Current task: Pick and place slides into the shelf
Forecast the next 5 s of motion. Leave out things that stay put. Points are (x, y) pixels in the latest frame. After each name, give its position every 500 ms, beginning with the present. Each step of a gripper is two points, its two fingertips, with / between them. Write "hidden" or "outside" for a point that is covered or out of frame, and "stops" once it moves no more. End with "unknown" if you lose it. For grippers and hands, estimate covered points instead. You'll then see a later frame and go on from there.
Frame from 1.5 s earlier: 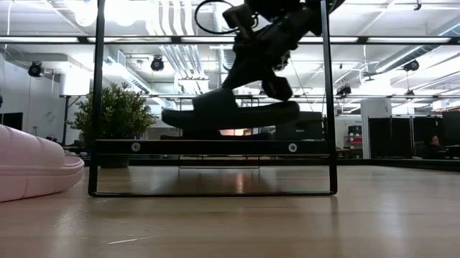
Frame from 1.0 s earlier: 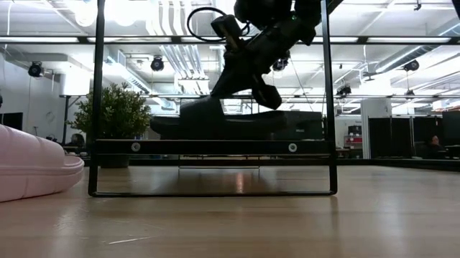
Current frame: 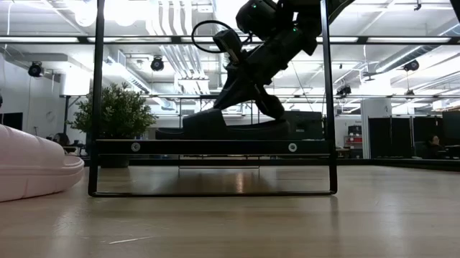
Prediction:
black metal shoe rack: (213, 108) (204, 108) (195, 108) stops
robot's right gripper: (217, 108)/(217, 108) (209, 116)/(209, 116) (207, 109)/(207, 109) (207, 109)/(207, 110) (207, 109)/(208, 110) (205, 109)/(211, 116) (204, 100)/(213, 112) (215, 78)/(223, 91) (229, 44)/(235, 57) (248, 18)/(253, 31) (251, 2)/(255, 17)

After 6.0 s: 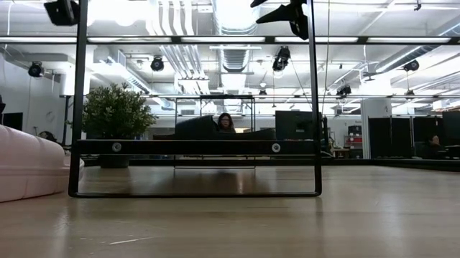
robot's right gripper: (253, 9)/(257, 21) (243, 6)/(247, 19) (240, 4)/(245, 18) (242, 8)/(247, 21) (243, 9)/(248, 23) (243, 8)/(248, 21) (246, 1)/(250, 15) outside/(250, 13) outside/(250, 13) outside/(250, 11) outside/(250, 10)

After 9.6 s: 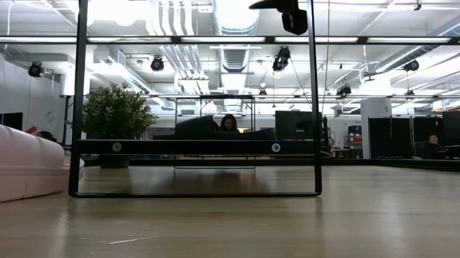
pink slide sandal: (27, 165) (27, 165) (27, 165) (27, 165) (28, 163) (29, 136) (30, 102) (40, 79) (49, 55) (59, 32) (83, 27)
robot's left gripper: outside outside outside (8, 96)/outside outside outside (0, 36)/(0, 36) outside outside outside outside
robot's right gripper: outside/(250, 7) outside/(248, 2) outside/(248, 2) outside/(248, 1) outside/(248, 1) outside/(248, 1) outside/(248, 1) outside/(248, 1) outside/(247, 2) outside outside

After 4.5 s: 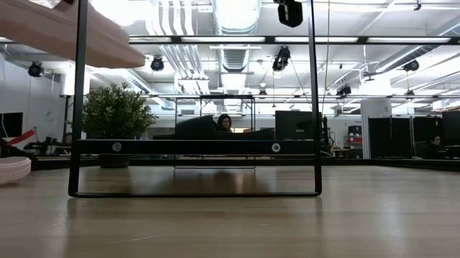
pink slide sandal: (59, 32) (83, 27) (106, 22) (131, 18) (156, 16) (182, 13) (194, 19) (198, 23) (199, 47) (201, 49) (203, 57)
robot's left gripper: outside outside outside outside outside outside outside outside outside outside (217, 13)/(217, 13)

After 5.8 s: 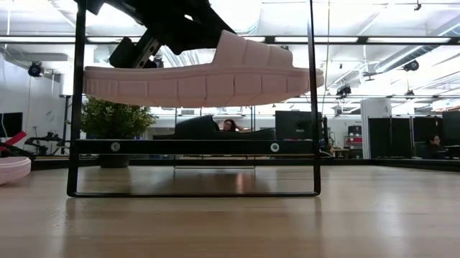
pink slide sandal: (204, 76) (205, 80) (207, 93) (207, 107) stops
robot's left gripper: (217, 17)/(217, 17) (217, 18)/(215, 21) (216, 22)/(211, 29) (212, 33)/(207, 40) (201, 32)/(195, 37) (187, 39)/(183, 44) (167, 46)/(163, 48) (136, 55)/(131, 57) (101, 48)/(96, 50) (70, 23)/(62, 23) (7, 9)/outside

